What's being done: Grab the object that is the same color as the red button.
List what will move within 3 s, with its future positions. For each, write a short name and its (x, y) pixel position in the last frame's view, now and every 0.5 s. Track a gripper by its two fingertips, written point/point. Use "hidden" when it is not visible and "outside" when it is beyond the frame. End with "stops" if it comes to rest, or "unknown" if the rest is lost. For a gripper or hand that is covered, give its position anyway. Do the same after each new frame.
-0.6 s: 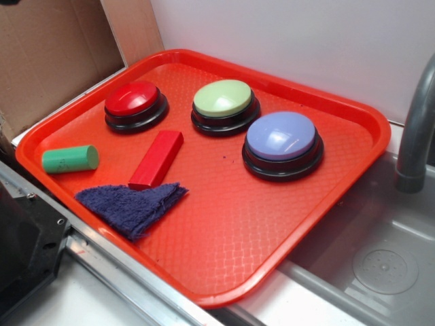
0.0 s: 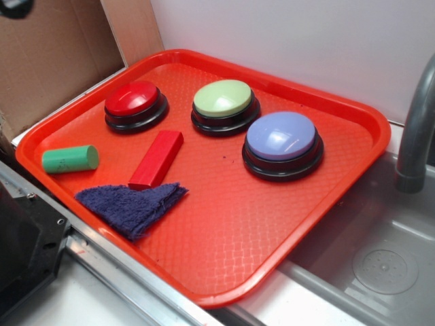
red rectangular block: (156, 160) (156, 160) (156, 160) (156, 160) (155, 160) (148, 157) (139, 147)
robot's right gripper: outside/(26, 15) (49, 50)/(95, 58) (102, 108)/(150, 113) (128, 141)/(175, 141) (132, 166)/(179, 162) (137, 172)/(170, 170) (130, 114)/(161, 120)

